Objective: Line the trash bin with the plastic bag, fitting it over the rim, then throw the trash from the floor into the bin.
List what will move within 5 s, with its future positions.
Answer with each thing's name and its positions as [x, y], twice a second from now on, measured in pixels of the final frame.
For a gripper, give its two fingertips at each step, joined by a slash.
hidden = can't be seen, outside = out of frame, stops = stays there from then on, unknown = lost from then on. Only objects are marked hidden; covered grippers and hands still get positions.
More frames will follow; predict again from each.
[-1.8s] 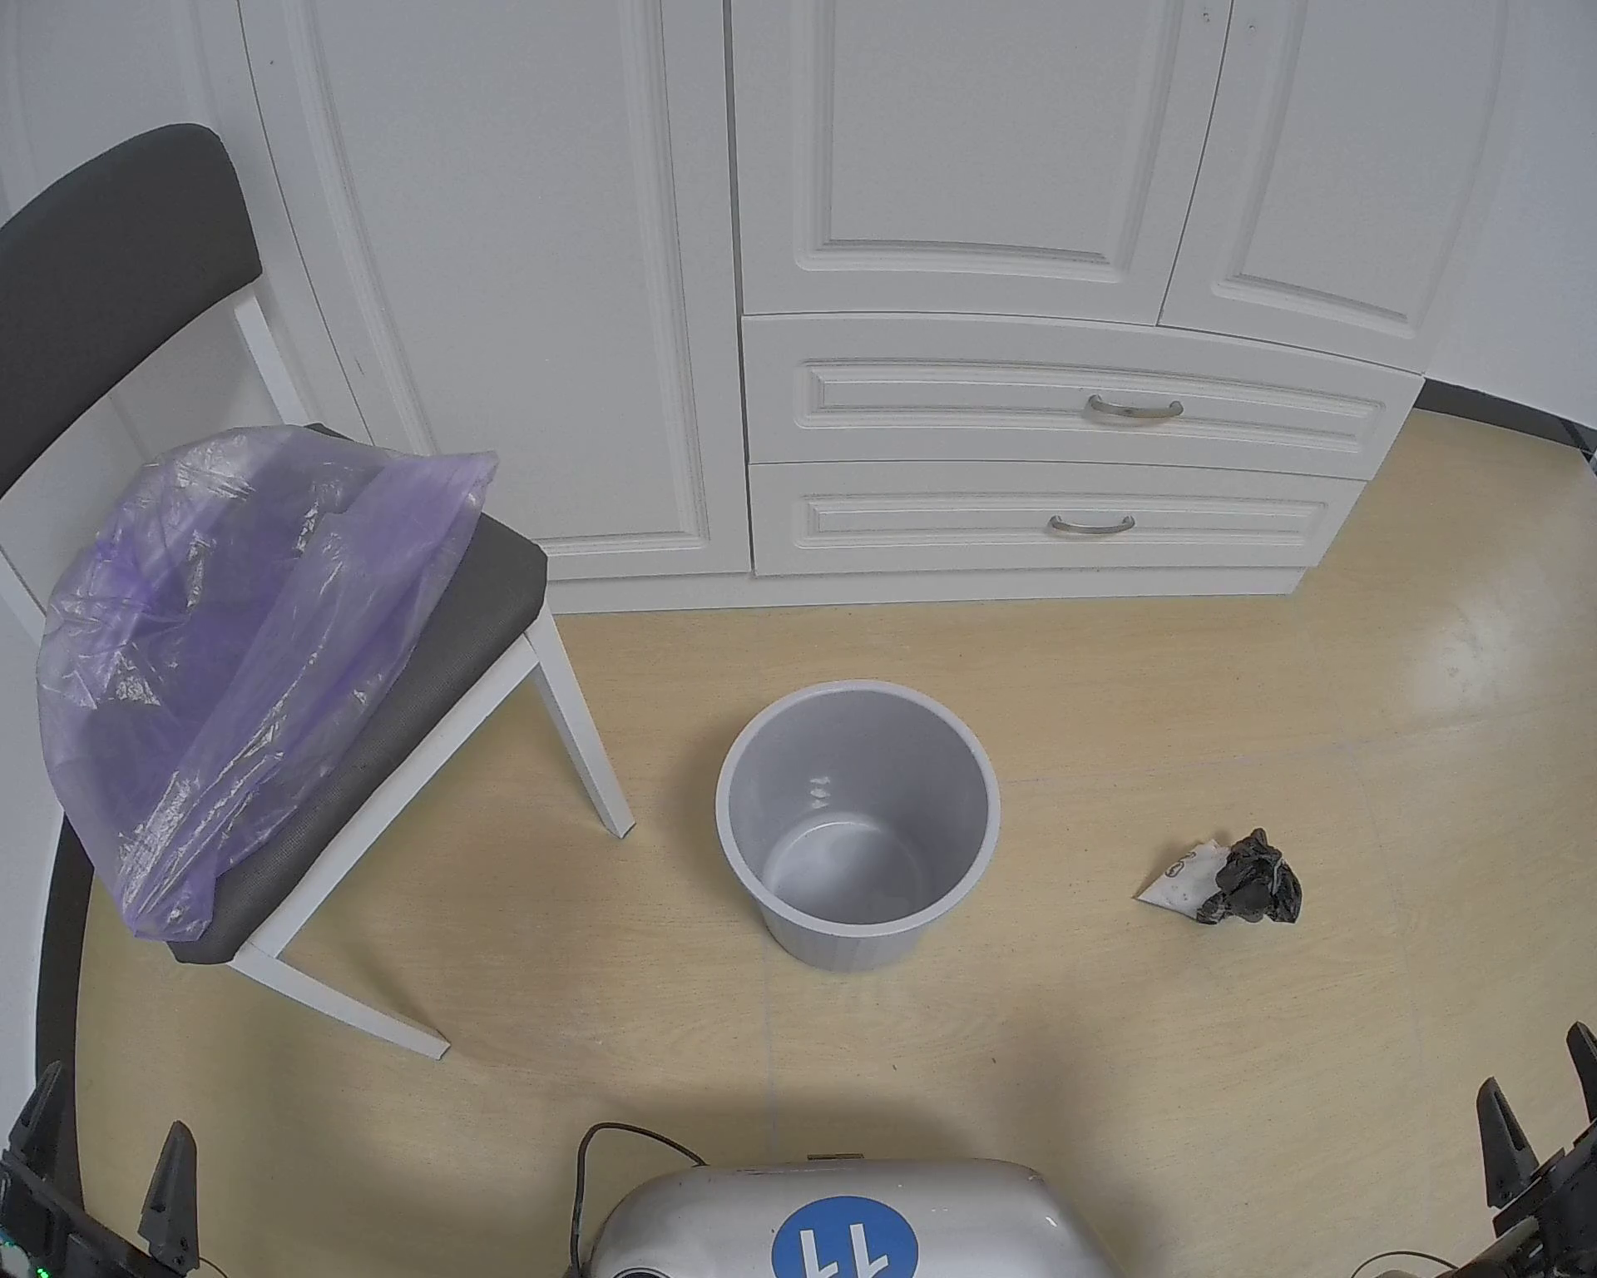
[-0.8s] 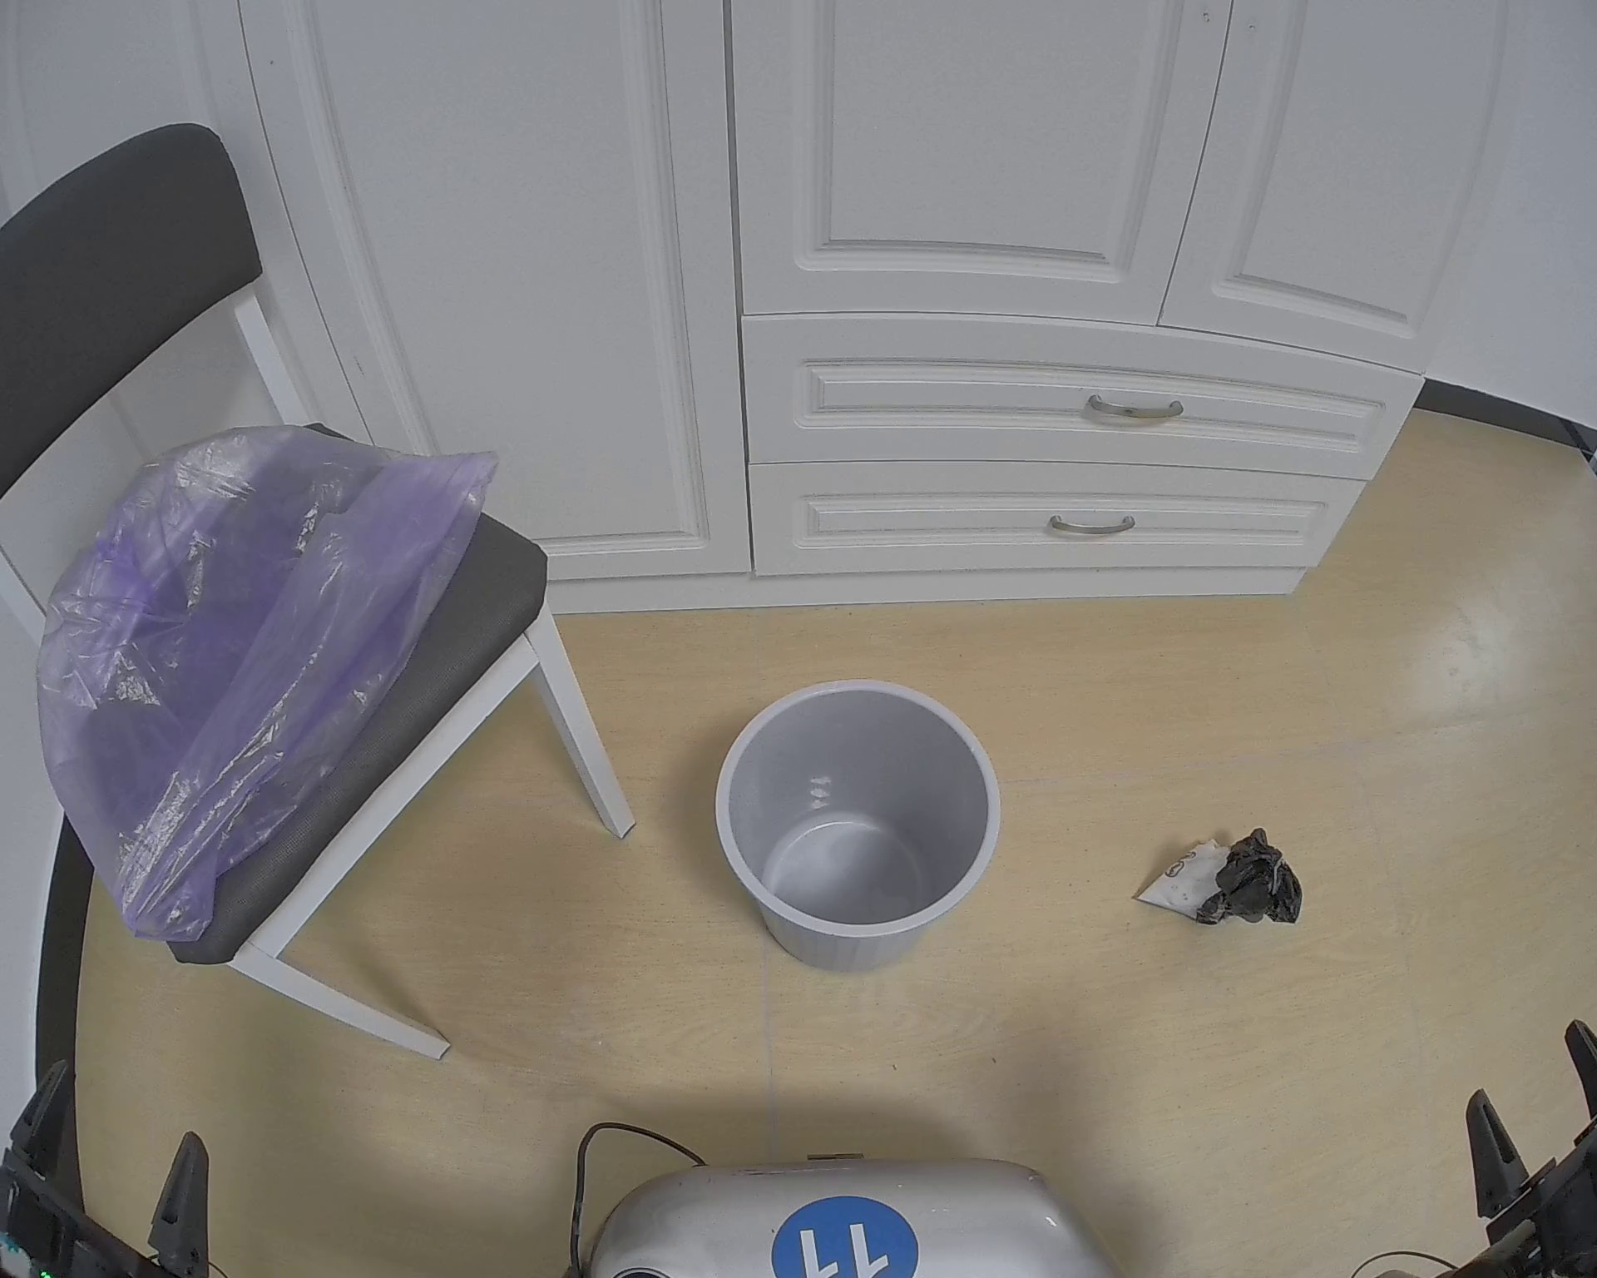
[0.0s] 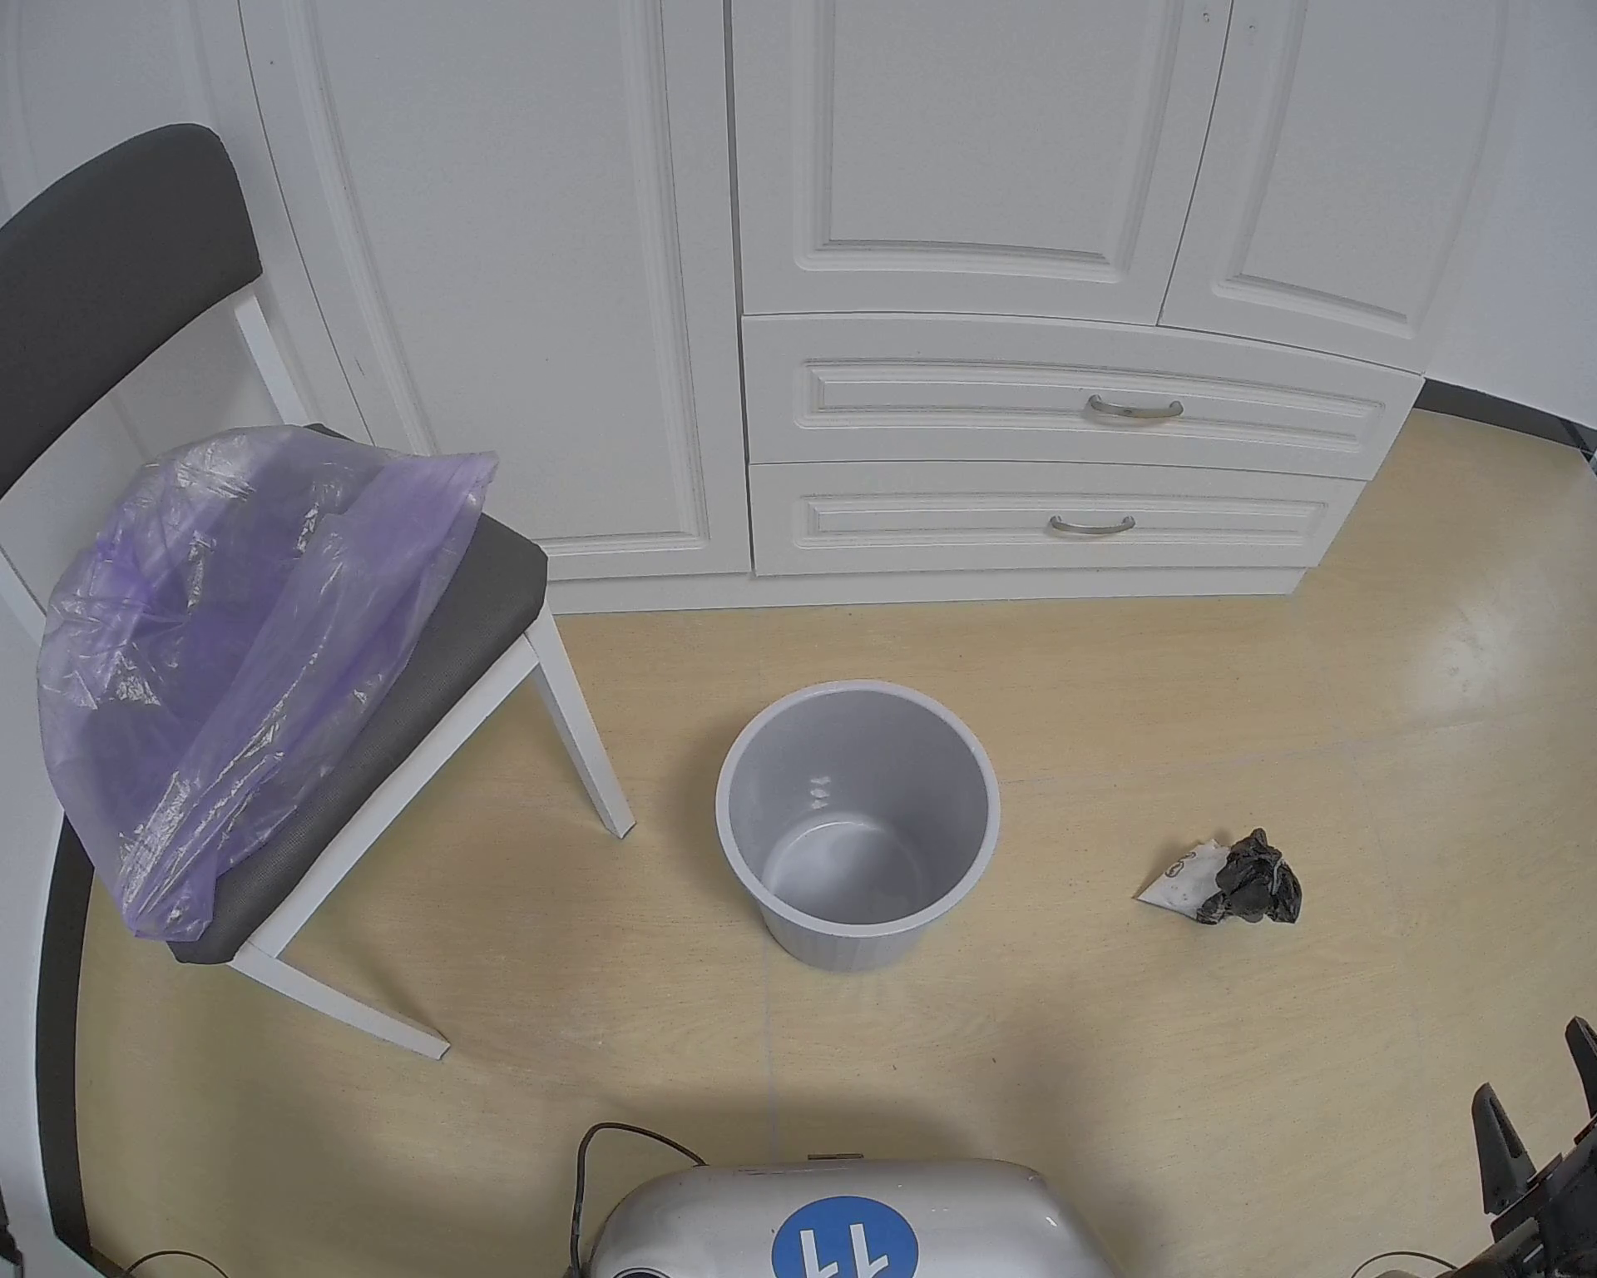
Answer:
robot's left gripper: outside outside/[4, 903] outside/[116, 849] [69, 911]/[189, 957] [59, 892]/[167, 909] outside/[78, 884] [8, 888]/[96, 890] outside/[81, 853] [3, 856]/[68, 851] [34, 850]/[39, 849] [30, 815]/[35, 815]
robot's right gripper: [1482, 1092]/[1570, 1028] outside [1543, 555]/outside [1390, 661]/[1479, 665] [1336, 702]/[1428, 692] [1329, 709]/[1421, 695] [1328, 701]/[1419, 685] [1324, 707]/[1415, 689] [1327, 692]/[1417, 676] [1332, 689]/[1421, 672] [1340, 686]/[1428, 667]

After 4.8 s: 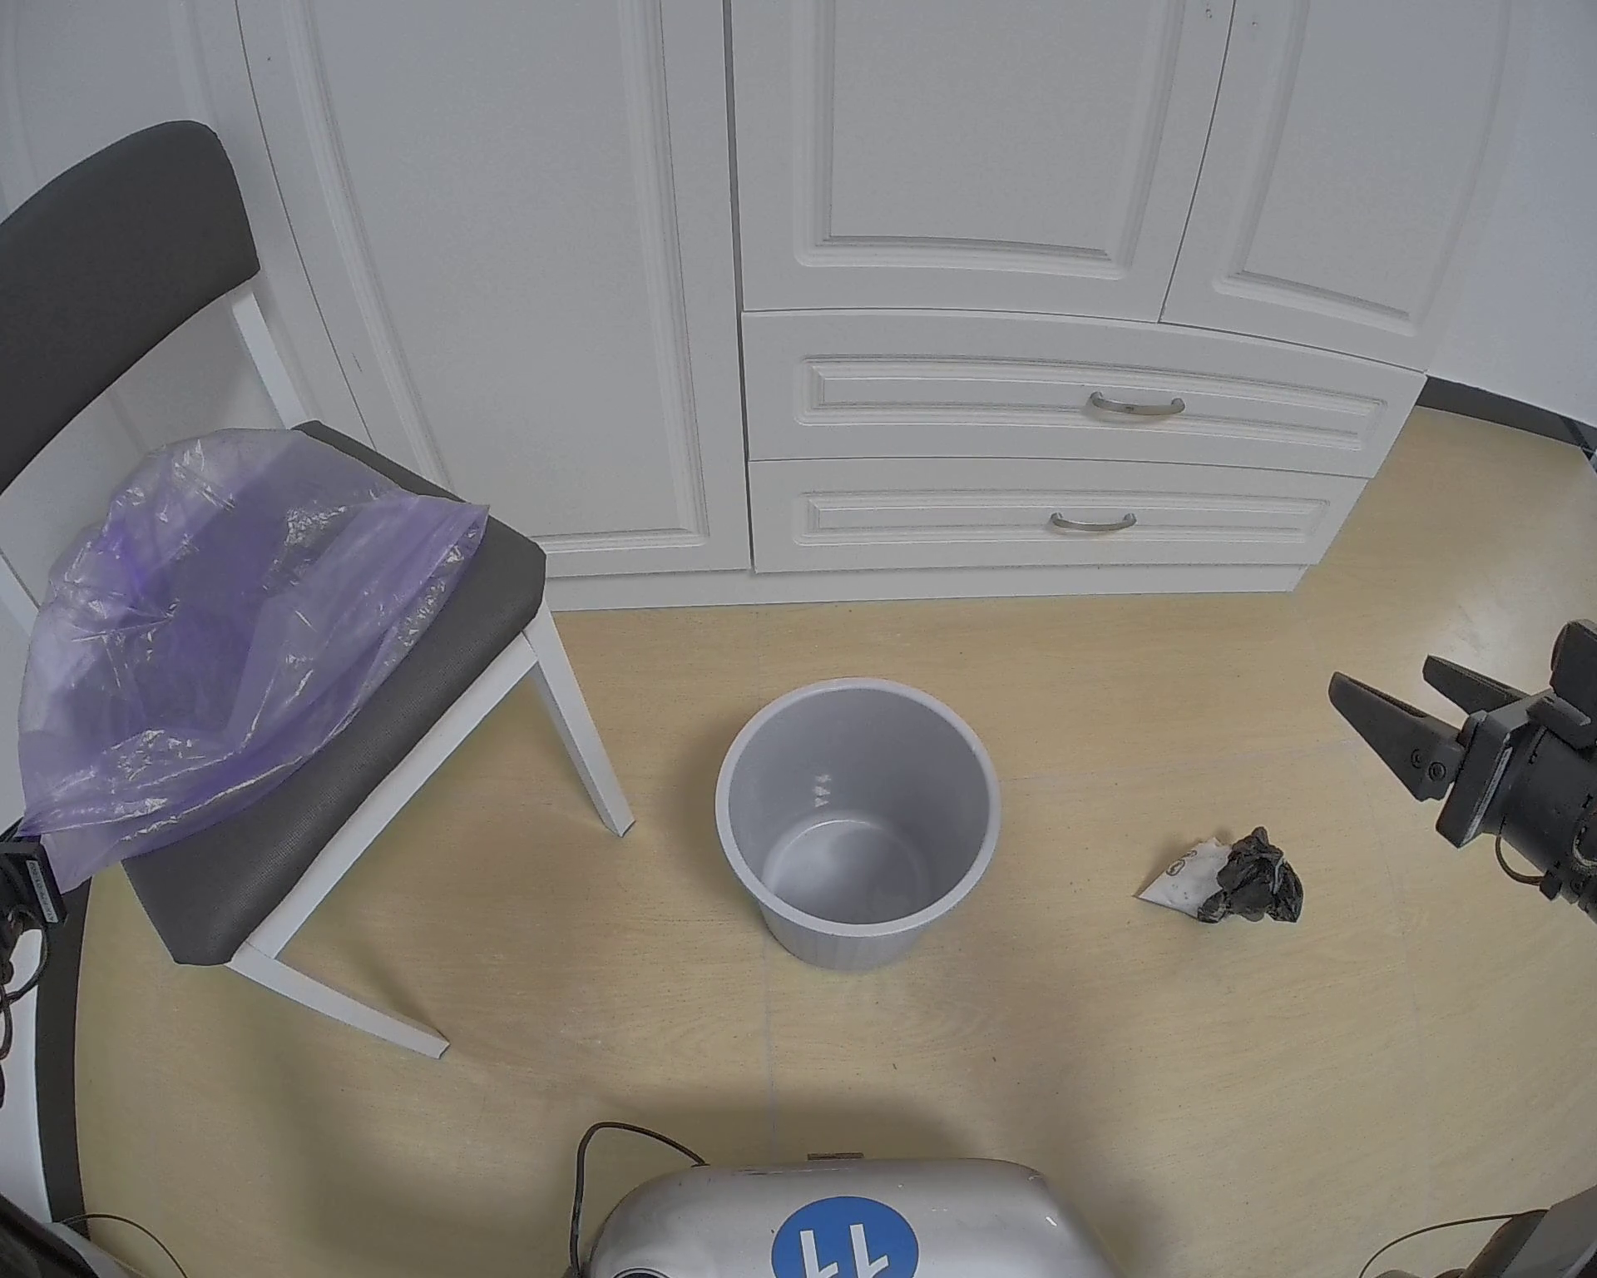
purple plastic bag: [225, 639] [230, 633] [238, 628] [259, 617] [296, 585] [335, 534] [405, 591] [485, 725] [472, 813] [404, 829] [364, 790]
robot's left gripper: [29, 830]/[34, 830] [41, 767]/[45, 766] [88, 717]/[93, 716] [150, 572]/[156, 571] [209, 444]/[216, 441] [142, 327]/[148, 320] [202, 428]/[209, 428] [124, 476]/[128, 479] [42, 413]/[44, 415] outside outside
robot's right gripper: [1339, 685]/[1427, 667] [1330, 698]/[1419, 674] [1320, 711]/[1411, 671] [1335, 708]/[1427, 661] [1292, 740]/[1389, 676] [1205, 822]/[1302, 740] [1156, 835]/[1260, 756] [1100, 755]/[1219, 689] [936, 950]/[1092, 834] [838, 952]/[1003, 866] [676, 920]/[857, 890]

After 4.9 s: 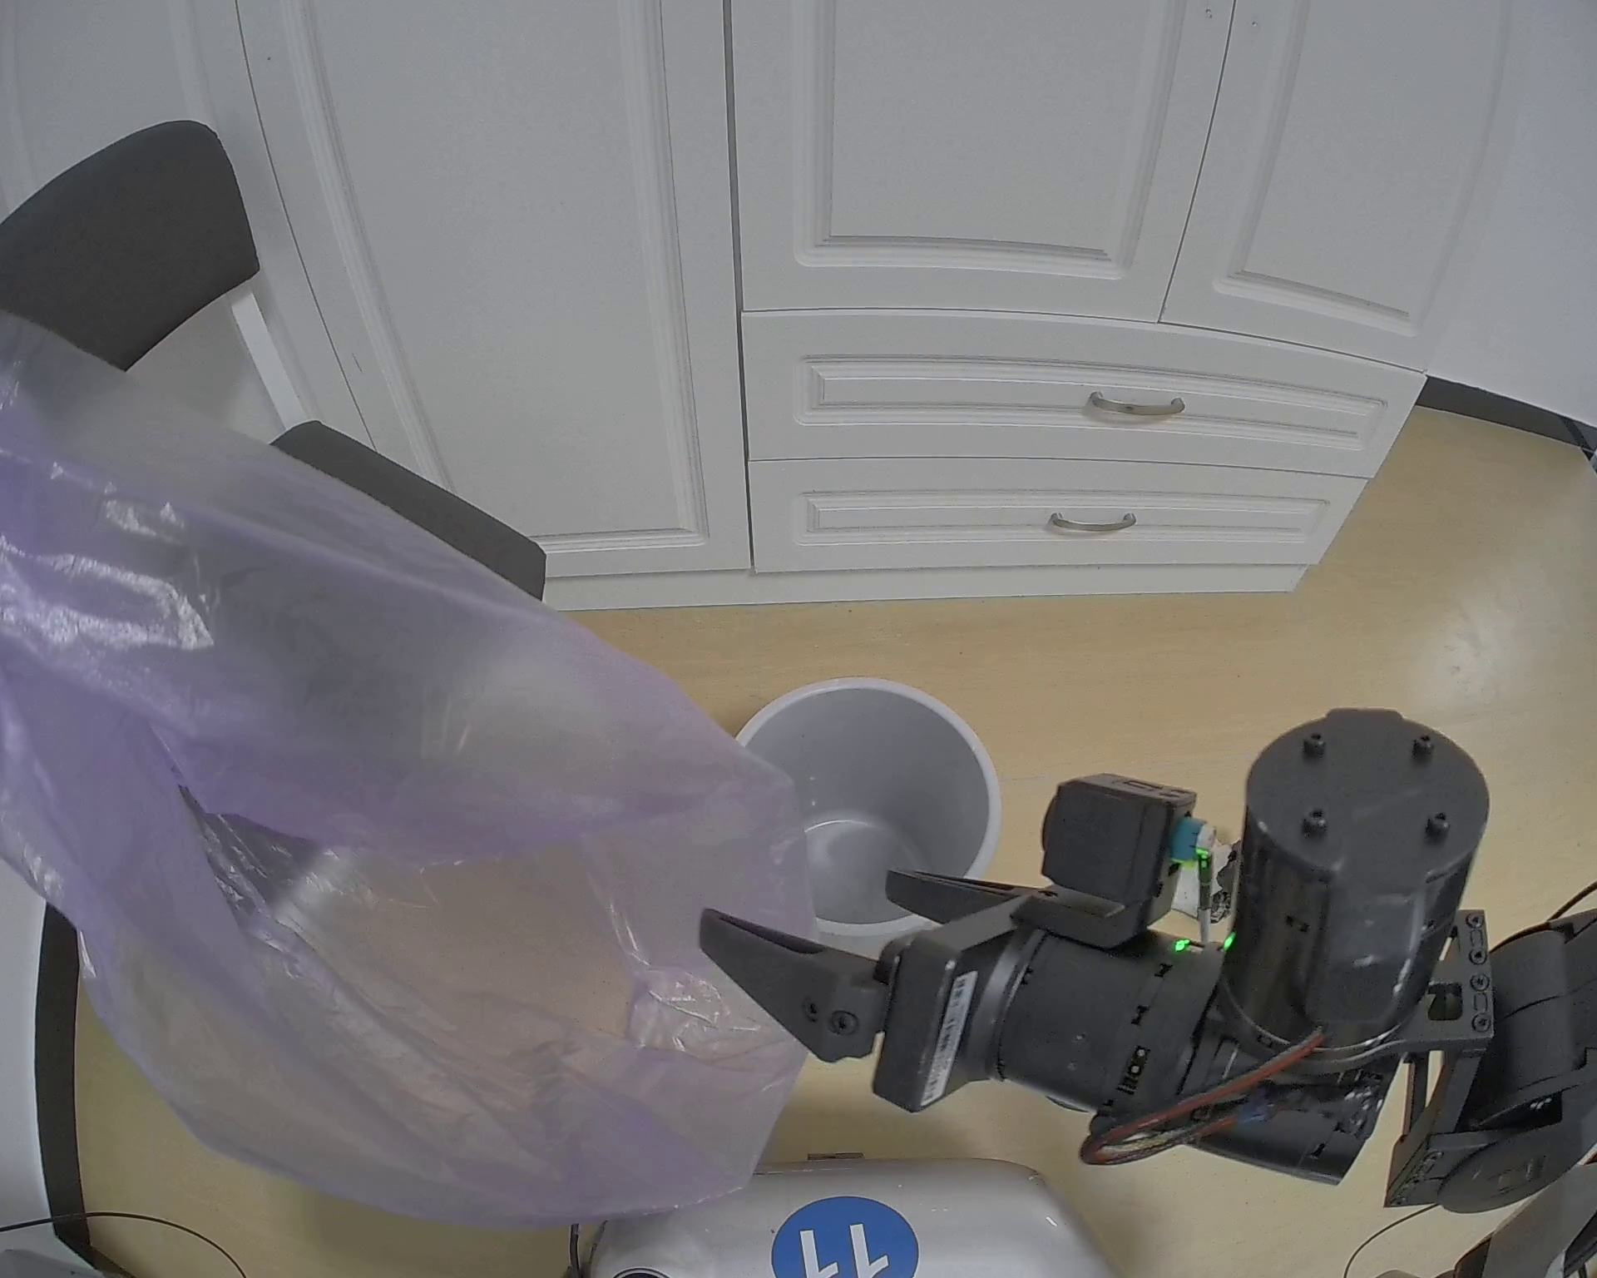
purple plastic bag: [364, 806] [363, 743] [370, 716] [393, 762] [411, 824] [414, 885] [559, 819] [754, 757] [882, 719] [895, 729] [936, 730]
robot's left gripper: outside outside outside outside outside outside [66, 476]/[66, 482] [481, 711]/[488, 716] [485, 682]/[493, 682] [495, 627]/[503, 625] [604, 644]/[612, 643]
robot's right gripper: [709, 925]/[888, 884] [617, 894]/[795, 876] [582, 881]/[750, 872] [654, 938]/[812, 894] [674, 979]/[825, 914] [760, 949]/[768, 945] [947, 710]/[955, 708] [1172, 504]/[1179, 504] [1259, 609]/[1267, 606] [1286, 698]/[1292, 694] [1242, 629]/[1249, 626]

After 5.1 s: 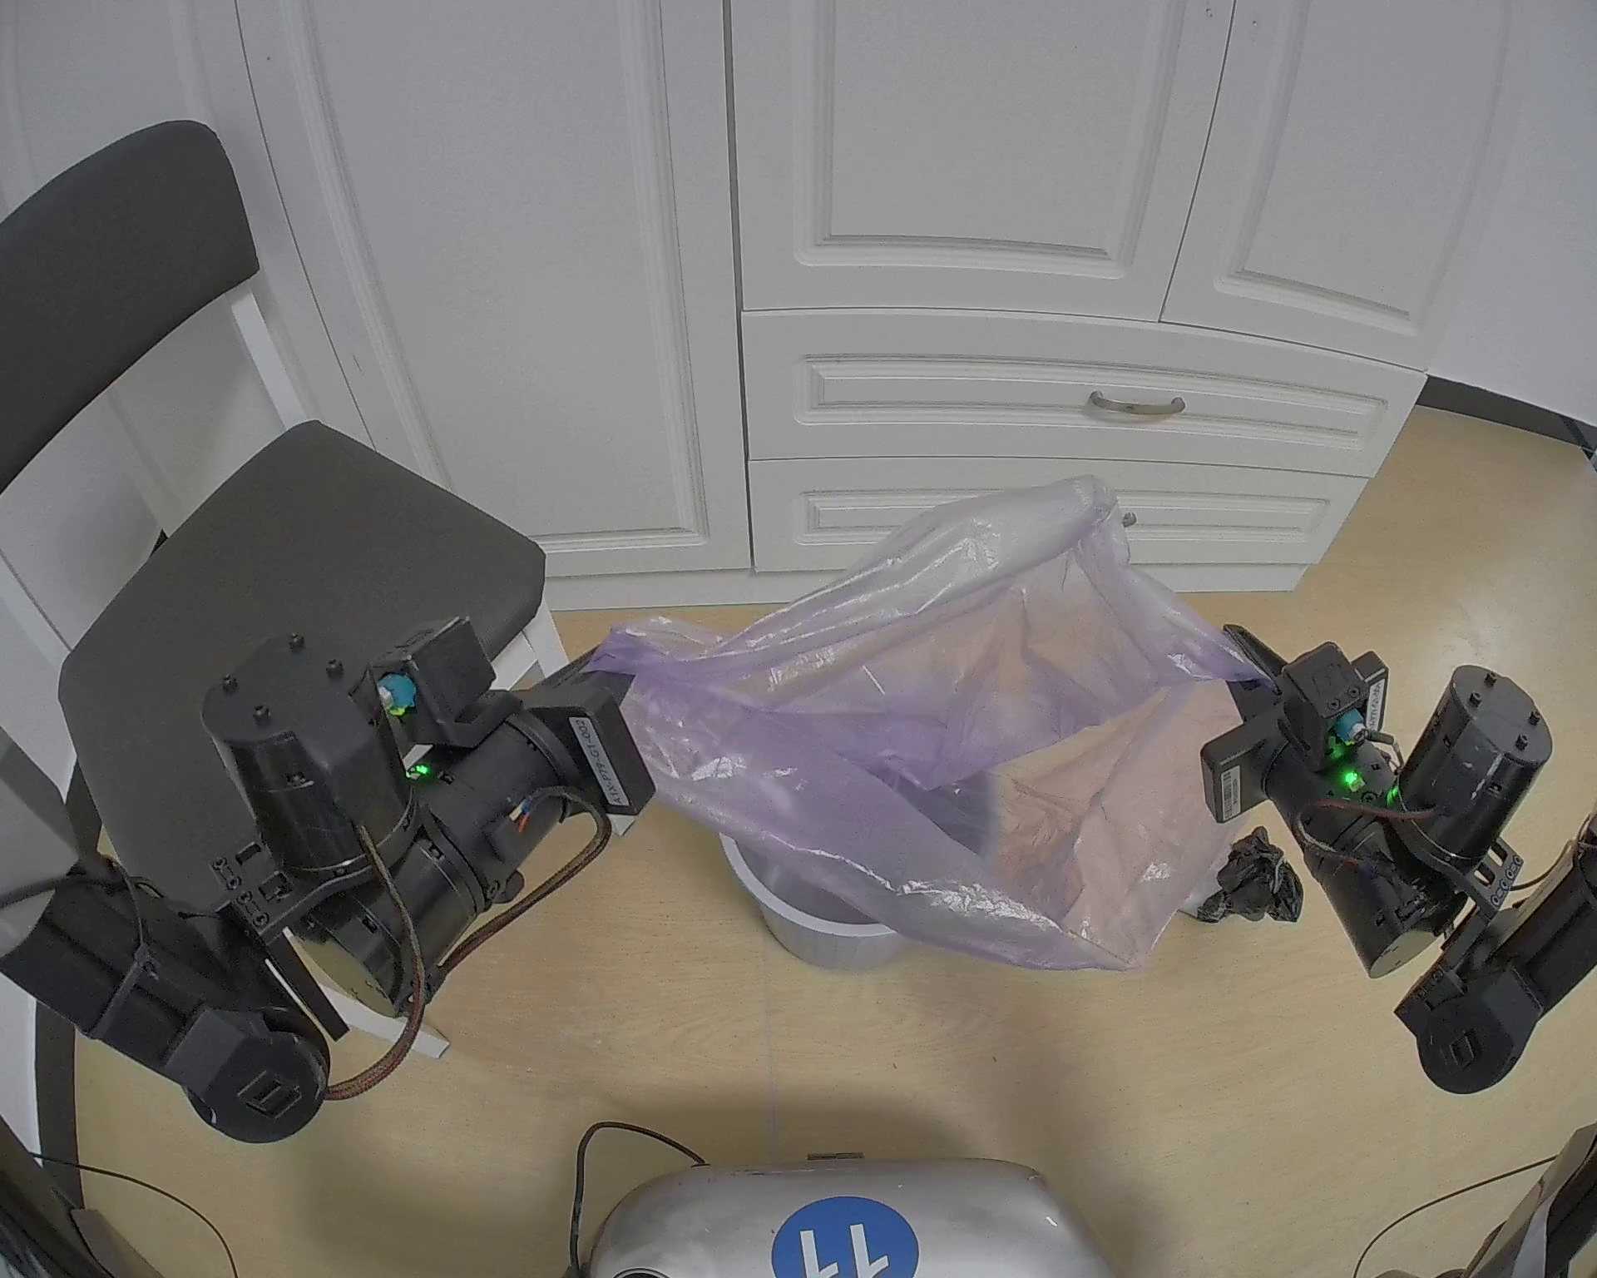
purple plastic bag: [948, 729] [921, 688] [908, 700] [900, 778] [888, 822] [882, 843] [895, 798] [902, 842] [895, 862] [887, 864] [872, 849]
robot's left gripper: [623, 652]/[631, 651] [540, 601]/[547, 599] [531, 586]/[538, 584] [556, 715]/[563, 715] [561, 793]/[567, 794] [567, 801]/[573, 803] [580, 761]/[587, 762] [702, 743]/[708, 745] [791, 774]/[798, 778] [811, 810]/[818, 813] [846, 854]/[853, 857]
robot's right gripper: [1221, 638]/[1228, 634] [1267, 655]/[1274, 652] [1265, 657]/[1271, 654] [1243, 730]/[1249, 726] [1220, 799]/[1225, 794] [1180, 809]/[1186, 804] [1180, 742]/[1185, 737] [1085, 748]/[1090, 743] [995, 775]/[1001, 770] [936, 748]/[943, 746] [894, 721]/[901, 721]

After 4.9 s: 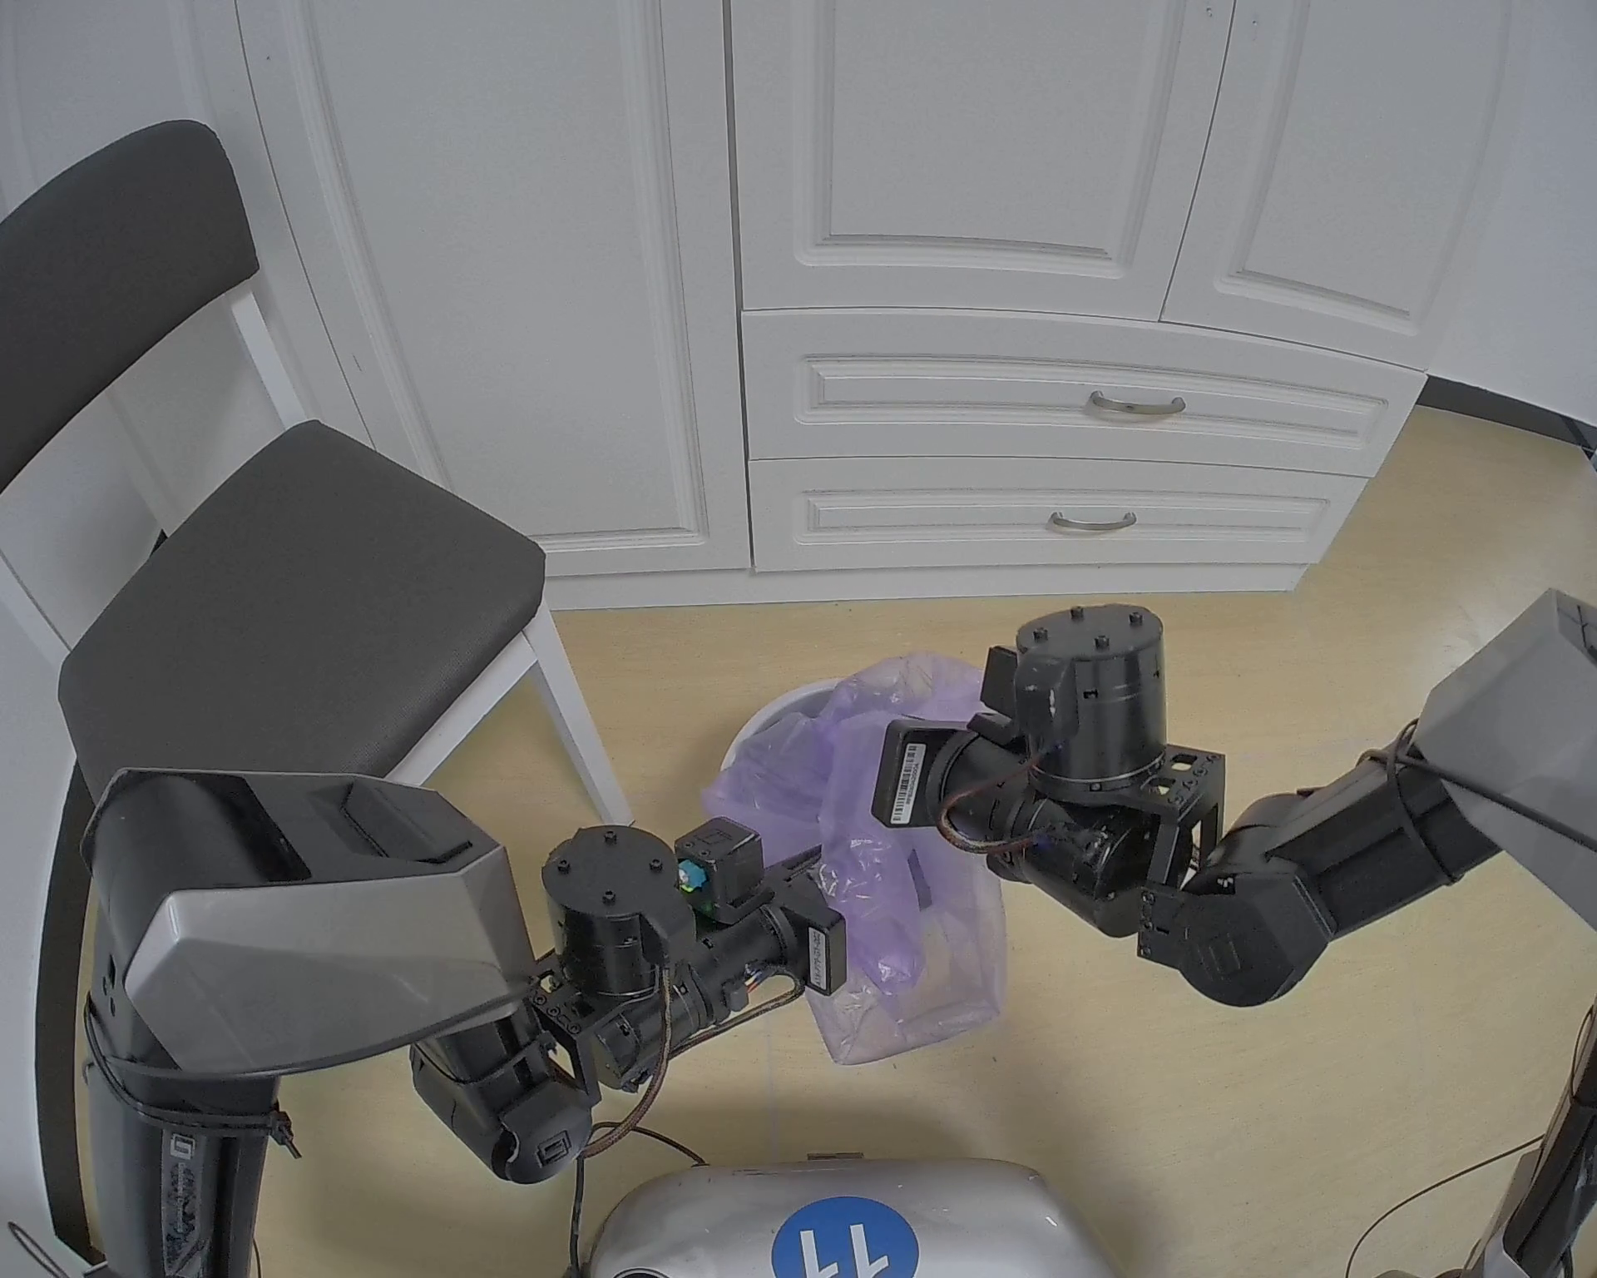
purple plastic bag: [873, 849] [868, 851] [896, 869] [895, 858] [894, 848] [898, 839] [905, 830] [890, 817] [856, 770] [853, 771] [858, 786]
robot's left gripper: [848, 849]/[855, 852] [816, 871]/[881, 902] [793, 880]/[907, 930] [859, 938]/[972, 972] [874, 899]/[992, 917] [908, 881]/[1035, 888] [943, 871]/[1009, 877] [941, 873]/[948, 874] [882, 803]/[889, 803] [811, 698]/[817, 695] [903, 712]/[910, 709]
robot's right gripper: [895, 724]/[902, 724] [906, 685]/[913, 686] [915, 684]/[922, 685] [915, 686]/[921, 687] [894, 701]/[901, 703] [860, 734]/[867, 736] [854, 733]/[861, 734] [891, 729]/[971, 734] [912, 696]/[1063, 699] [974, 592]/[1120, 617] [981, 582]/[1125, 610]

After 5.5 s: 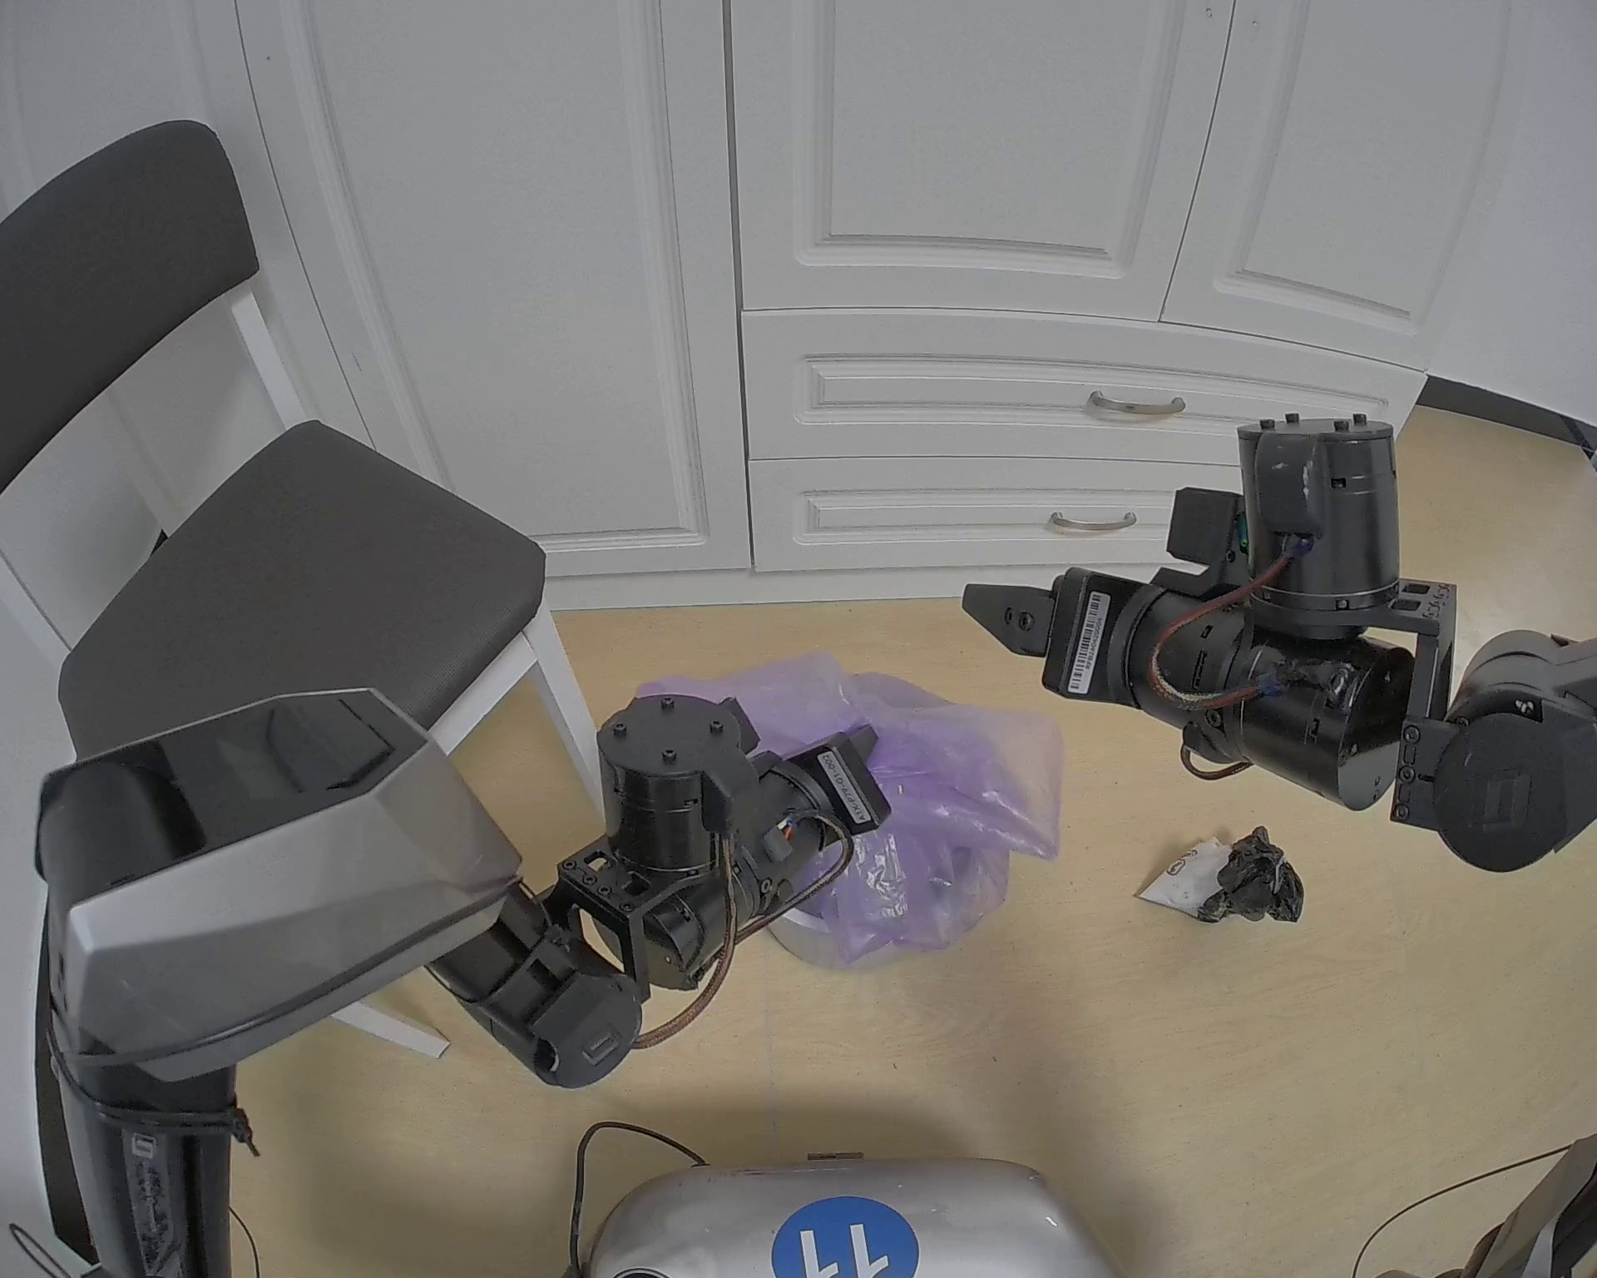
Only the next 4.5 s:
purple plastic bag: [863, 801] [836, 726] [824, 740] [819, 762] [820, 764] [817, 764] [816, 767] [823, 776] [861, 809] [866, 866]
robot's left gripper: [863, 738]/[869, 736] [744, 630]/[748, 626] [777, 676]/[783, 674] [783, 674]/[789, 673] [783, 675]/[790, 674] [785, 675]/[791, 674] [790, 675]/[796, 674] [802, 690]/[808, 689] [870, 796]/[877, 796] [882, 879]/[889, 879]
robot's right gripper: [975, 596]/[1118, 621] [970, 614]/[1112, 634] [971, 677]/[1113, 678] [992, 733]/[1099, 720] [1024, 827]/[1030, 824] [883, 854]/[889, 854] [825, 832]/[830, 834] [890, 883]/[895, 883] [1004, 806]/[1010, 804] [1019, 789]/[1025, 787]

